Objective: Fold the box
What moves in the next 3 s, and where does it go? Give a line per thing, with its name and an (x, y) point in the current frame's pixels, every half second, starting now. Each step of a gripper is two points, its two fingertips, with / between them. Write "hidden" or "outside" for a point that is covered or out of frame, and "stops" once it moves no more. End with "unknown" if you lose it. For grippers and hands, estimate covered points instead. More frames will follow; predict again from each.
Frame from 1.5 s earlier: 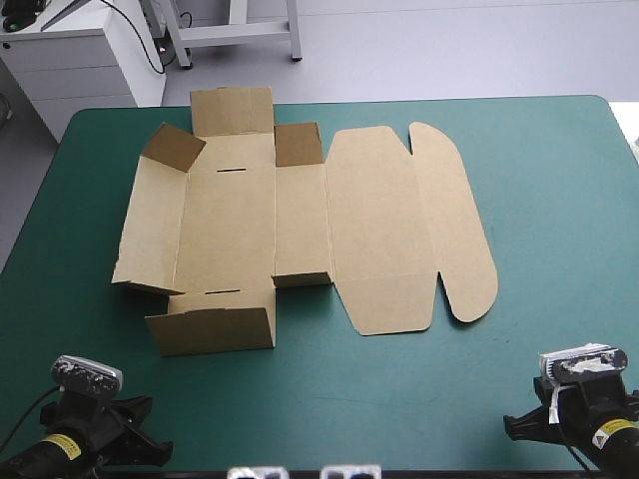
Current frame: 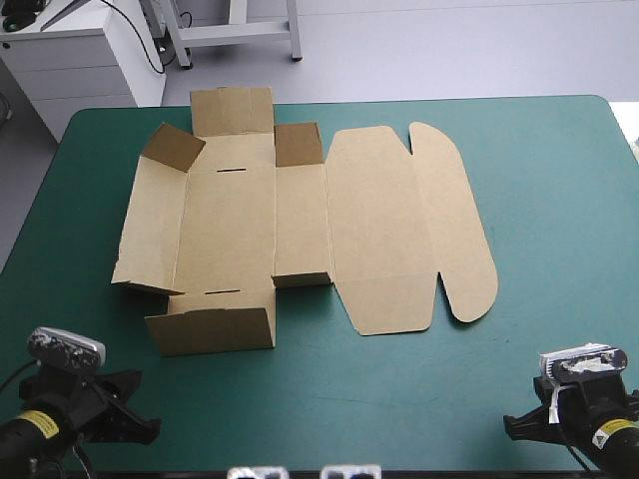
left gripper: (141, 371)/(161, 420) (152, 270)/(157, 294) (158, 203)/(141, 208) (107, 181)/(98, 203) (107, 198)/(92, 219) (134, 224)/(103, 241) (157, 234)/(127, 249)

